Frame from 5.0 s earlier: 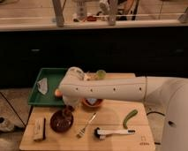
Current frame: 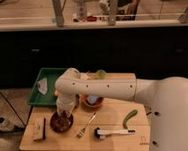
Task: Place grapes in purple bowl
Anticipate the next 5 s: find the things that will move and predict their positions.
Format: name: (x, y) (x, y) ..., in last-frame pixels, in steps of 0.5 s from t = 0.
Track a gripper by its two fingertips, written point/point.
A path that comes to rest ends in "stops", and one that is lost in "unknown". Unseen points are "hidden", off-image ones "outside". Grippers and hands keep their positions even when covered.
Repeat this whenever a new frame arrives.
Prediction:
robot gripper: (60, 116)/(68, 116) (59, 116)/(69, 116) (58, 116)/(69, 116) (57, 116)/(69, 116) (56, 116)/(69, 117) (55, 116)/(70, 117) (54, 117)/(70, 117) (51, 115)/(72, 116) (47, 113)/(75, 115) stops

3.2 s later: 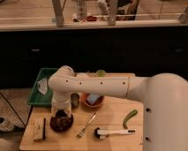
robot gripper: (53, 117)/(70, 117) (50, 114)/(73, 115) (47, 113)/(75, 115) stops

